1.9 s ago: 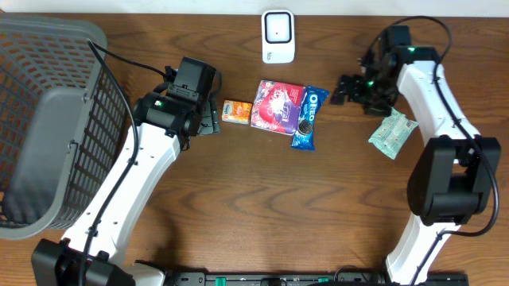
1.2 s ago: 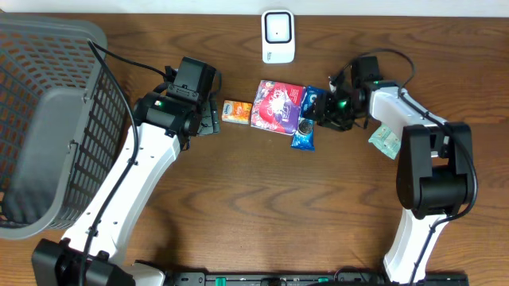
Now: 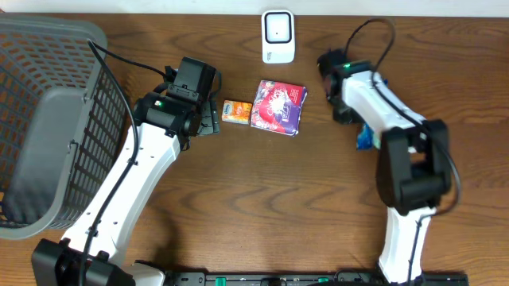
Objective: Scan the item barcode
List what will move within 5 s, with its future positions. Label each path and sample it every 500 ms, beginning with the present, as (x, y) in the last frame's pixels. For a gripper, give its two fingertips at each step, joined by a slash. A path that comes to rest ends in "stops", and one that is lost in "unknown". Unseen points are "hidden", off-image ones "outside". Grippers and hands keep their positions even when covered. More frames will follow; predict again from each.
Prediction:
blue Oreo pack: (372, 117) (370, 123) (367, 129) (368, 129) (374, 131) (345, 123) (300, 109) (318, 120) (335, 131) (348, 131) (360, 129)
purple and red square package: (278, 107) (278, 107) (278, 107) (278, 107) (278, 107) (278, 107) (267, 105) stops
right gripper: (332, 97)/(343, 120) (320, 91)/(331, 112) (313, 88)/(324, 109) (330, 103)/(342, 122) (356, 124)/(382, 125) (340, 118)/(349, 121) (295, 100)/(298, 104) (325, 106)/(331, 111) (355, 111)/(365, 117) (362, 114)/(373, 121) (363, 117)/(375, 125)

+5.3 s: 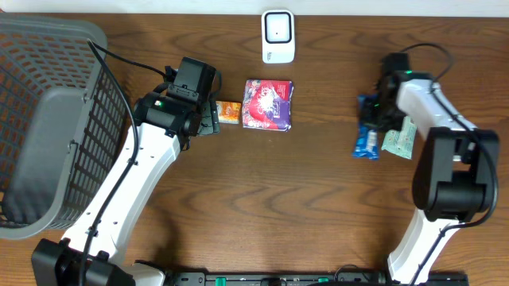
blue Oreo pack: (367, 127) (374, 126) stops
purple and red square package: (267, 105) (267, 105) (274, 104) (292, 101) (311, 99) (316, 100) (318, 101) (304, 118) (304, 118) (322, 112) (342, 106)
right gripper: (363, 118)/(376, 127) (324, 96)/(335, 101) (303, 83)/(312, 88) (309, 87)/(316, 93) (315, 91)/(320, 99) (293, 99)/(304, 112) (264, 108)/(284, 127) (285, 92)/(302, 95) (305, 108)/(316, 112) (327, 104)/(342, 111) (344, 93)/(366, 106)

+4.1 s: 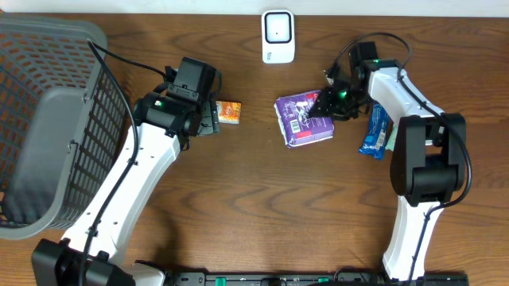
purple and red square package: (304, 118) (329, 110) (342, 106) stops
small orange packet: (227, 112) (227, 112) (227, 112) (227, 112) (227, 112) (234, 116) (242, 120) (251, 121) (258, 122) hidden hidden
right gripper: (310, 113)/(320, 116) (334, 100)/(350, 109) (341, 93)/(365, 107) (279, 81)/(292, 91) (237, 102)/(246, 111) (236, 111)/(242, 120) (249, 114)/(252, 124) (250, 115)/(257, 128) (245, 110)/(258, 132) (228, 102)/(251, 134) (230, 104)/(254, 134)

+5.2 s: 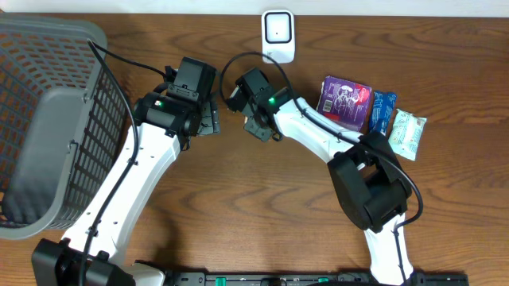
small orange packet: hidden (264, 89) (259, 100) (262, 112) (266, 115) (266, 115) (259, 112) (253, 106) (254, 98) (256, 96) (259, 99)
right gripper: (231, 105)/(254, 134) (256, 92)/(265, 105) (260, 98)/(264, 103) (273, 111)/(280, 118) (281, 106)/(295, 114) (272, 106)/(284, 113) (262, 108)/(270, 114) (258, 103)/(263, 108) (259, 96)/(263, 100) (273, 95)/(279, 100) (295, 97)/(305, 105)

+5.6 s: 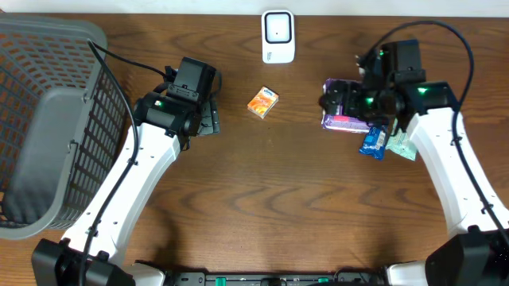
mint green wipes packet: (406, 134) (406, 134) (406, 134) (406, 134) (406, 134) (406, 134) (406, 135) (405, 132) (399, 120) (411, 122) (427, 137)
right gripper: (321, 101)/(336, 111) (372, 108)/(393, 118) (403, 127)/(439, 153) (400, 131)/(431, 157) (397, 131)/(423, 155) (392, 129)/(415, 148) (387, 131)/(410, 146) (385, 133)/(408, 143) (390, 123)/(401, 129) (405, 127)/(412, 135) (428, 138)/(439, 156)

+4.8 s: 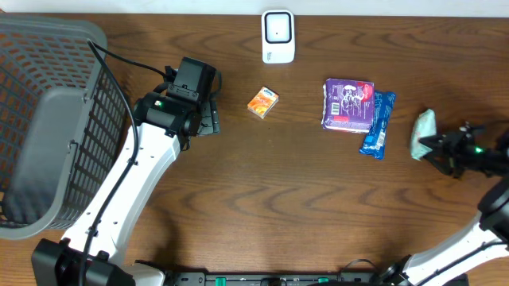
mint green wipes packet: (424, 134) (432, 141) (436, 143) (428, 137) (388, 86) (329, 20) (281, 9) (282, 18) (283, 27) (284, 16) (284, 2)
right gripper: (419, 141)/(425, 154) (442, 134)/(459, 159) (441, 139)/(458, 160) (425, 142)/(436, 153) (384, 95)/(392, 103) (327, 29)/(334, 36) (284, 14)/(290, 22) (282, 26)/(288, 33) (281, 37)/(287, 44) (286, 22)/(293, 29) (293, 2)/(300, 10)

